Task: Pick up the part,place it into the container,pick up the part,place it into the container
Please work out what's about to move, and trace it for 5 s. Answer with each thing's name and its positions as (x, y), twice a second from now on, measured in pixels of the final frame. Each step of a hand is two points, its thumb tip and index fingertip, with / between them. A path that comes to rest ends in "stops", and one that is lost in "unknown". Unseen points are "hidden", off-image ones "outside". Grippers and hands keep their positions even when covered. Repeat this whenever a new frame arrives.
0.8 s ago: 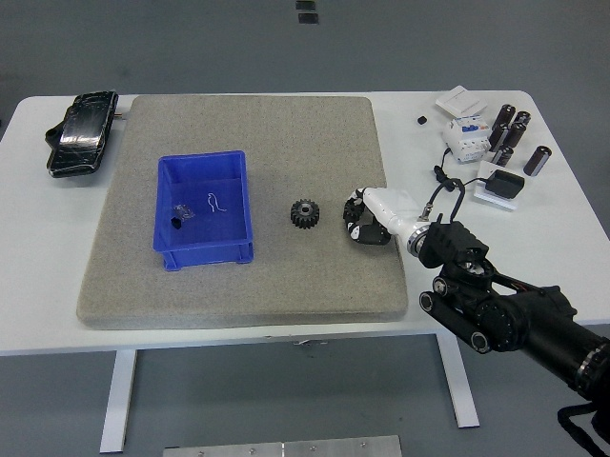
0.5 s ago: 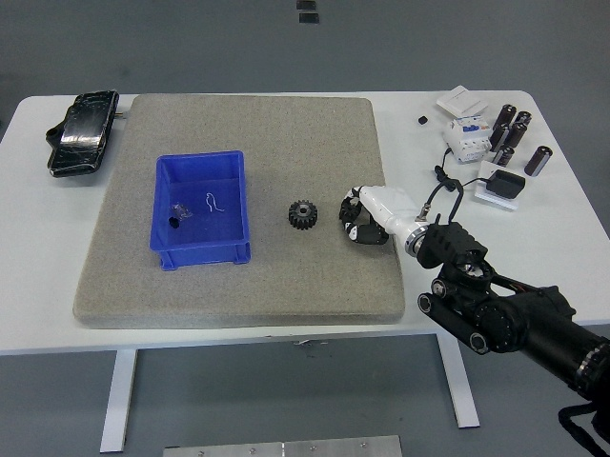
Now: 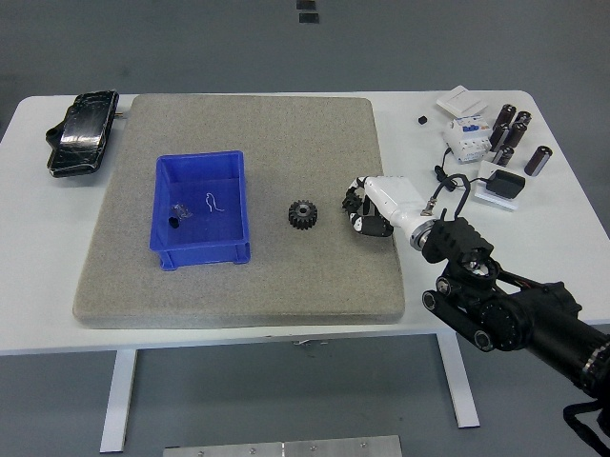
small black gear: (352, 203) (268, 185) (226, 212) (203, 203) (194, 194) stops
large black gear: (303, 215) (303, 215) hidden hidden (303, 215) (303, 215) (303, 215) (302, 214) (281, 198) (239, 190) (226, 204)
white and black robot hand: (351, 213)/(349, 194) (269, 200)/(264, 176) (228, 225)/(222, 200) (216, 225)/(213, 192) (260, 221)/(262, 186) (295, 225)/(299, 193) (296, 230)/(301, 199) (298, 228)/(300, 197) (280, 213)/(278, 181) (240, 209)/(235, 171) (227, 224)/(221, 185)

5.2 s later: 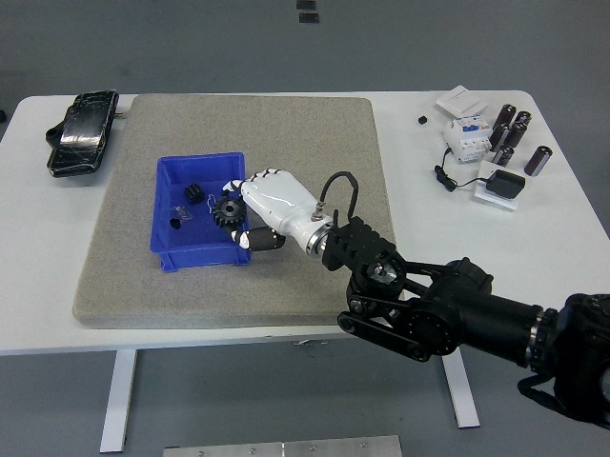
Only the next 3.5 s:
white and black robot hand: (232, 233)/(224, 193) (232, 237)/(223, 198) (216, 220)/(217, 165) (255, 160)/(272, 107) (338, 110)/(356, 74) (376, 103)/(393, 73) (390, 103)/(406, 76) (409, 101)/(422, 78)

